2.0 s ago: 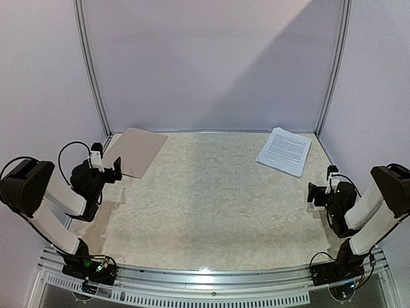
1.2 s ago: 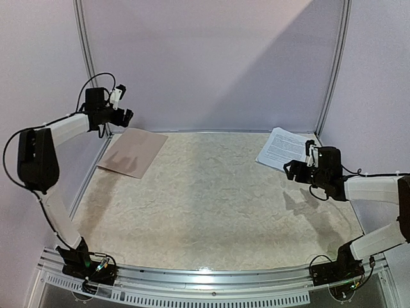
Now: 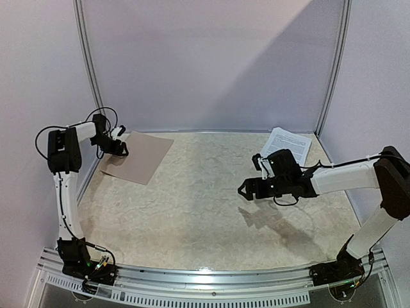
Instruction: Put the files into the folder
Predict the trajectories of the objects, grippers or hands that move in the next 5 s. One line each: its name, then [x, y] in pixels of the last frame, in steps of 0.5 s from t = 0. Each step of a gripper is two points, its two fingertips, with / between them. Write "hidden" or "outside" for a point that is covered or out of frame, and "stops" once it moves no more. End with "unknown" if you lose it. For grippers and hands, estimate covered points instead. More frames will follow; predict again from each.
tan folder: [138, 157] [175, 194] [180, 199] [180, 199] [181, 196] [188, 191] [188, 191] [188, 191] [189, 190] [191, 191] [193, 191]
robot's left gripper: [119, 153]/[129, 155] [146, 180]/[156, 188] [138, 186]/[142, 208] [140, 202]/[140, 222] [137, 196]/[139, 207] [144, 198]/[144, 198] [143, 195]/[145, 206] [147, 197]/[147, 206] [150, 199]/[150, 200] [152, 197]/[152, 197] [154, 193]/[155, 204]
robot's right gripper: [238, 191]/[256, 189] [233, 200]/[251, 198] [230, 210]/[249, 208] [218, 215]/[238, 211] [215, 217]/[235, 214] [205, 210]/[220, 216] [200, 207]/[212, 216] [200, 207]/[212, 216] [201, 206]/[212, 215] [204, 203]/[213, 211] [208, 201]/[208, 201]

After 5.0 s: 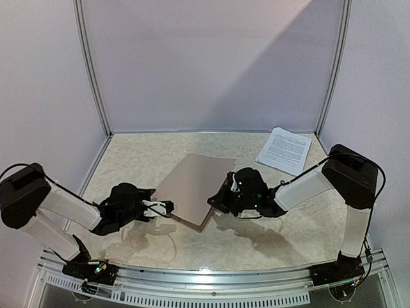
tan folder: [193, 191] [202, 187] [219, 191] [211, 201] [210, 199] [186, 205] [188, 202] [184, 199] [180, 199] [181, 202] [187, 206]
robot's left gripper: [155, 190]/[156, 204] [149, 176]/[156, 201] [158, 184]/[164, 205] [182, 183]/[188, 198] [174, 182]/[181, 194] [157, 180]/[164, 185] [162, 188]/[166, 189] [147, 183]/[152, 182] [136, 179]/[142, 178] [107, 176]/[119, 179] [116, 187]/[126, 196]
robot's right gripper: [208, 201]/[208, 201] [220, 192]/[220, 192] [240, 192]/[240, 192] [219, 196]/[225, 196] [188, 175]/[198, 176] [148, 179]/[161, 177] [141, 166]/[159, 163] [133, 163]/[150, 161] [135, 181]/[154, 177] [194, 207]/[215, 200] [228, 215]/[250, 206]

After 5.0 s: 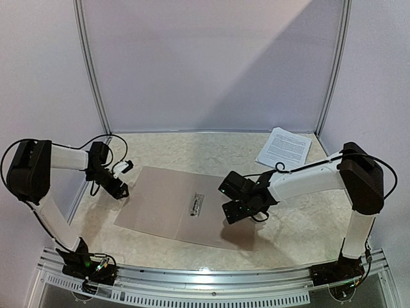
tan folder: [188, 206] [203, 205] [212, 205] stops
paper sheet with full page of text: [284, 152] [284, 152] [284, 152] [283, 151] [280, 149] [273, 146] [268, 146] [266, 161] [268, 186] [270, 191] [270, 191]
paper sheet with short paragraph: hidden hidden hidden hidden [280, 150] [273, 148] [268, 147] [266, 162] [268, 187] [270, 192] [270, 192]
robot's left gripper: [118, 187]/[128, 197] [138, 200]/[144, 215] [135, 193]/[142, 208] [139, 190]/[146, 204] [138, 194]/[146, 208] [138, 194]/[146, 208] [138, 194]/[146, 208] [146, 177]/[153, 190] [235, 169]/[233, 194] [251, 207]/[243, 221] [248, 214]/[242, 222]
robot's right gripper: [231, 214]/[253, 206] [256, 202]/[279, 194] [298, 157]/[309, 162] [300, 154]/[305, 158] [299, 150]/[303, 153] [292, 149]/[294, 153] [289, 145]/[289, 145] [290, 157]/[290, 157] [292, 179]/[292, 179] [293, 183]/[293, 183] [293, 184]/[293, 184]

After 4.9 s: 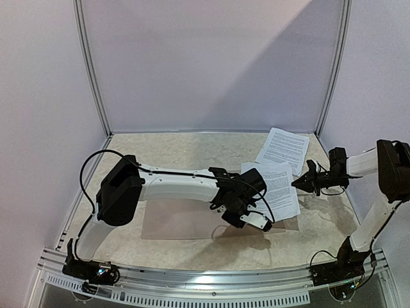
paper sheet with full page of text: [270, 191] [270, 192] [269, 193] [269, 191] [270, 188] [271, 185] [272, 186] [272, 167] [225, 136] [206, 181] [214, 185]
robot's left gripper: [248, 213]/[242, 223] [246, 215]/[246, 215] [246, 216]/[240, 226] [245, 223]/[245, 223] [257, 211]/[257, 211] [261, 197]/[261, 197] [262, 196]/[262, 196] [211, 160]/[209, 188] [130, 206]/[134, 228] [134, 206]/[140, 227] [138, 206]/[144, 228]
robot's right gripper: [293, 184]/[293, 184] [293, 185]/[293, 185] [294, 186]/[294, 186] [293, 187]/[293, 187] [294, 184]/[302, 193] [294, 186]/[303, 198] [293, 192]/[293, 192] [288, 169]/[288, 169] [220, 123]/[220, 123] [223, 189]/[223, 189] [231, 185]/[231, 185]

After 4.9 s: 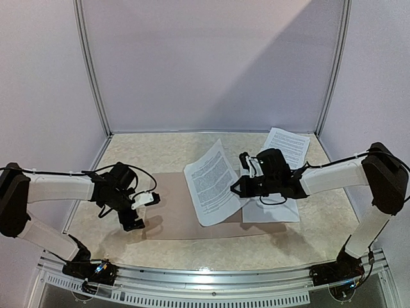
paper sheet with full page of text: [214, 185] [214, 186] [208, 192] [218, 177] [222, 189] [222, 189] [220, 189] [219, 190] [217, 195] [213, 200] [210, 200]
robot's left gripper: [138, 206]/[144, 228] [140, 208]/[145, 230] [145, 210]/[148, 232] [171, 205]/[167, 229] [182, 216]/[172, 238] [184, 219]/[176, 240] [188, 220]/[182, 240] [189, 227]/[186, 236] [189, 225]/[186, 235] [189, 223]/[186, 235] [153, 205]/[153, 218]
robot's right gripper: [231, 189]/[231, 189] [229, 191]/[229, 191] [225, 197]/[226, 197] [234, 183]/[234, 183] [240, 195]/[240, 195] [240, 193]/[240, 193] [237, 194]/[237, 194] [238, 196]/[238, 196] [235, 196]/[235, 196] [228, 204]/[228, 204] [231, 208]/[232, 208]

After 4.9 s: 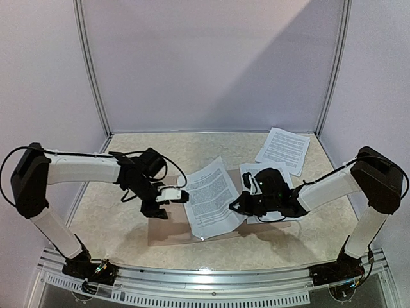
paper sheet with full page of text: [211, 200] [207, 200] [203, 192] [193, 195] [184, 198] [183, 195] [191, 198] [190, 198] [187, 197] [187, 201] [195, 205]
paper sheet with short paragraph: [271, 192] [271, 192] [269, 191] [270, 194] [273, 199] [274, 201] [274, 201] [274, 201] [274, 202] [275, 203] [277, 205]
robot's left gripper: [168, 205]/[167, 219] [147, 210]/[148, 223] [149, 210]/[150, 223] [153, 207]/[154, 221] [154, 207]/[155, 220] [154, 207]/[155, 220] [153, 206]/[155, 220] [152, 214]/[152, 230] [155, 215]/[155, 230] stops
robot's right gripper: [230, 207]/[230, 207] [229, 209]/[229, 209] [224, 203]/[224, 203] [210, 205]/[210, 205] [202, 209]/[202, 209] [202, 204]/[202, 204] [203, 208]/[207, 211] [204, 217]/[205, 217] [200, 220]/[200, 220] [197, 219]/[202, 222] [207, 220]/[217, 223]

